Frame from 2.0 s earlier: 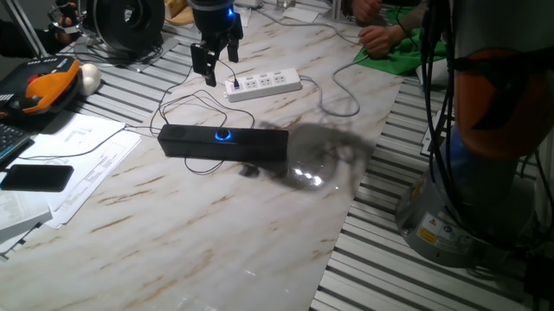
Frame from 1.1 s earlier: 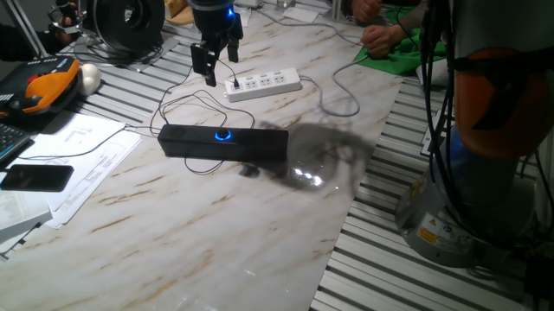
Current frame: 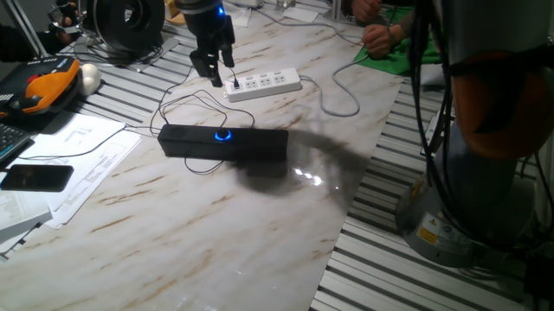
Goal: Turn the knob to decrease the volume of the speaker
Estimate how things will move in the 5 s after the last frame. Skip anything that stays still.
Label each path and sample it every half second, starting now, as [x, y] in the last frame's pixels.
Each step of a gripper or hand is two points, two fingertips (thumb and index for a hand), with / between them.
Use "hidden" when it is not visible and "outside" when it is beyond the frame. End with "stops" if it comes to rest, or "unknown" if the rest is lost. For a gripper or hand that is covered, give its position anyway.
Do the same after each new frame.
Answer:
black speaker with blue-lit knob: [223, 143] [223, 143] [223, 143] [223, 143] [223, 143] [223, 143] [223, 143] [223, 143] [221, 141] [216, 137] [212, 134]
human hand on the right: [364, 32]/[363, 40] [362, 32]/[361, 39] [361, 32]/[360, 39] [374, 33]/[374, 42] [361, 47]/[364, 57] [319, 97]/[313, 105] [277, 127]/[279, 152] [278, 128]/[278, 152] [275, 127]/[275, 150] [270, 125]/[268, 147] [266, 122]/[263, 145]
human hand on the left: [379, 6]/[374, 16] [377, 7]/[372, 16] [377, 8]/[372, 17] [394, 13]/[389, 25] [388, 29]/[383, 42] [382, 43]/[372, 56] [377, 43]/[368, 54] [377, 43]/[368, 54] [377, 43]/[368, 54] [377, 43]/[368, 54] outside
gripper: [220, 84]/[231, 66] [226, 80]/[229, 73] [227, 77]/[227, 77] [225, 72]/[225, 72] [225, 73]/[225, 73] [225, 73]/[225, 73] [213, 82]/[224, 77] [203, 91]/[224, 85] [201, 104]/[222, 100] [202, 114]/[223, 113] [204, 120]/[223, 120]

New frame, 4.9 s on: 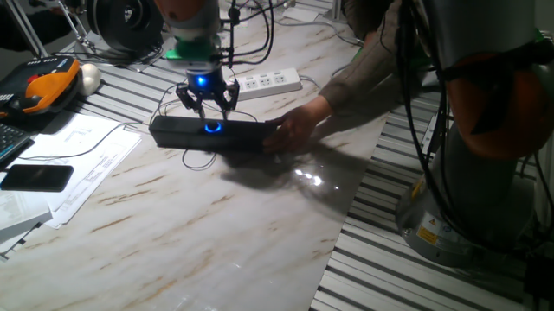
human hand on the right: [267, 123]/[263, 145] [263, 121]/[260, 144] [261, 120]/[258, 143] [259, 119]/[257, 143] [259, 117]/[259, 140] [262, 114]/[264, 136] [261, 110]/[264, 132] stops
gripper: [204, 119]/[223, 120] [200, 119]/[219, 122] [198, 120]/[215, 125] stops

